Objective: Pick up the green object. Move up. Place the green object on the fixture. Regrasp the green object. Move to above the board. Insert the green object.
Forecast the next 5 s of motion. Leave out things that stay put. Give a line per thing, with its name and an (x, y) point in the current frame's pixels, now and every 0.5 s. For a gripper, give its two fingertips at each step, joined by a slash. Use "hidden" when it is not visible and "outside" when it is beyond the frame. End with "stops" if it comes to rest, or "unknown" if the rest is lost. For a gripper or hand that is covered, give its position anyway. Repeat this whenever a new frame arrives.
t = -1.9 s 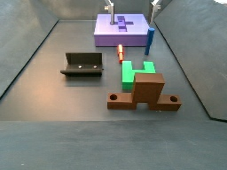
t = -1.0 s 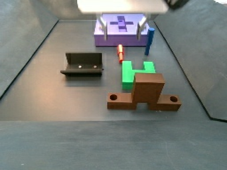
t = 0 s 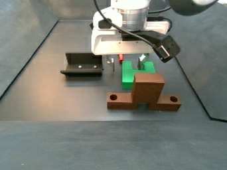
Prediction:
green U-shaped block: (139, 76) (141, 75) (143, 75) (144, 75) (146, 71) (147, 67) (147, 63) (141, 58) (131, 52) (126, 51) (121, 50)
gripper: (112, 69)/(137, 68) (114, 70)/(138, 69) (121, 70)/(132, 70) (122, 71)/(133, 70) (124, 71)/(135, 70) (124, 64)/(136, 63) (124, 58)/(136, 58) (118, 53)/(131, 53) (110, 44)/(122, 44) (107, 40)/(120, 41) (103, 40)/(116, 40)

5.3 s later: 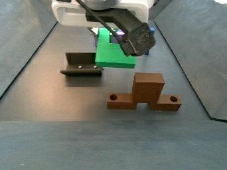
green U-shaped block: (116, 50) (106, 46) (95, 41) (87, 42) (82, 48) (82, 55) (84, 56) stops
gripper: (97, 40)/(110, 41) (89, 35)/(101, 36) (78, 27)/(91, 29) (70, 23)/(82, 26) (66, 34)/(77, 37) (69, 42)/(80, 44) (62, 43)/(83, 46) (55, 33)/(81, 38) (44, 18)/(72, 24) (40, 20)/(68, 25) (40, 20)/(68, 24)

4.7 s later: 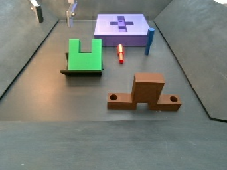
gripper: (40, 20)/(68, 25) (40, 20)/(68, 24) (43, 20)/(70, 23) (48, 23)/(73, 24) (51, 25)/(77, 26) (58, 37)/(85, 38) (60, 48)/(85, 48) (59, 51)/(84, 50) (61, 52)/(86, 51) (61, 54)/(86, 53) (67, 54)/(78, 54)

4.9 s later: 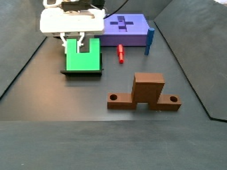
gripper: (64, 54)/(80, 54) (68, 54)/(79, 53) (68, 53)/(79, 53) (68, 53)/(79, 53) (57, 14)/(71, 14) outside outside outside outside outside outside

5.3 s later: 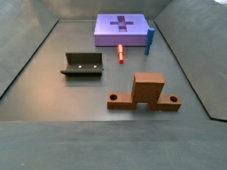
green U-shaped block: hidden hidden hidden (124, 1) (125, 4) (127, 7) (128, 9) (129, 12) (129, 11) (127, 9) (122, 9)
gripper: outside outside outside outside outside outside/(121, 0) (115, 6)/(124, 6) (116, 9)/(124, 9) (116, 8)/(124, 8) (114, 4)/(123, 5) (108, 3)/(116, 4)

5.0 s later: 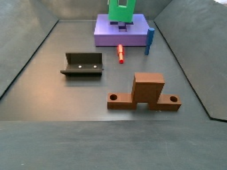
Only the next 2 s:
green U-shaped block: (122, 9) (120, 9) (121, 11) (121, 13) (124, 16)
gripper: (108, 3)/(116, 4) (106, 3)/(115, 4) (108, 6)/(116, 7) (108, 8)/(116, 9) (111, 11)/(119, 12)

